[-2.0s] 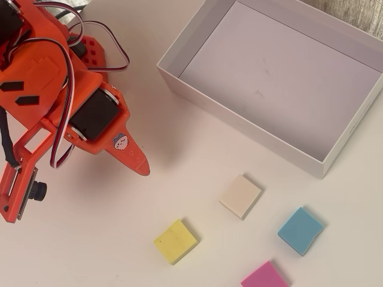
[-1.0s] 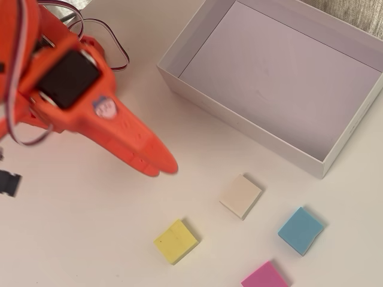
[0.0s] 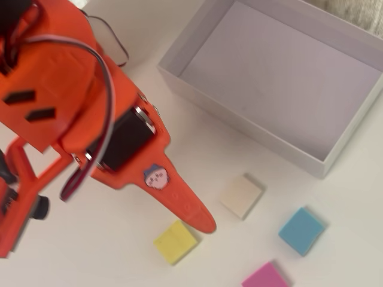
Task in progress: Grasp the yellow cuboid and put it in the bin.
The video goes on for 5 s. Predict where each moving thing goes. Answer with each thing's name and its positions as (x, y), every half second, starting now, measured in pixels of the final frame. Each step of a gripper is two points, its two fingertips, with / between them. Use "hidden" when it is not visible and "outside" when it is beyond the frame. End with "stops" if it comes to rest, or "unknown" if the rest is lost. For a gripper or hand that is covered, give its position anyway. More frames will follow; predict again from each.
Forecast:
yellow cuboid: (176, 242) (176, 242) (176, 242) (176, 242) (174, 241) (171, 240) (182, 220) (241, 1) (252, 75) (268, 112) (268, 112)
gripper: (174, 176)/(206, 224) (159, 202)/(191, 252) (148, 212)/(177, 262) (160, 225)/(191, 274) (162, 223)/(195, 269) (162, 227)/(177, 248) (160, 250)/(170, 264) (242, 5)/outside (233, 74)/(271, 55) (263, 113)/(284, 54) (132, 205)/(135, 220)

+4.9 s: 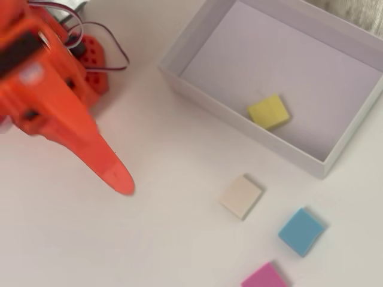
gripper: (134, 202)/(121, 193) (131, 182)/(155, 215) (133, 181)/(138, 187) (132, 180)/(132, 180) stops

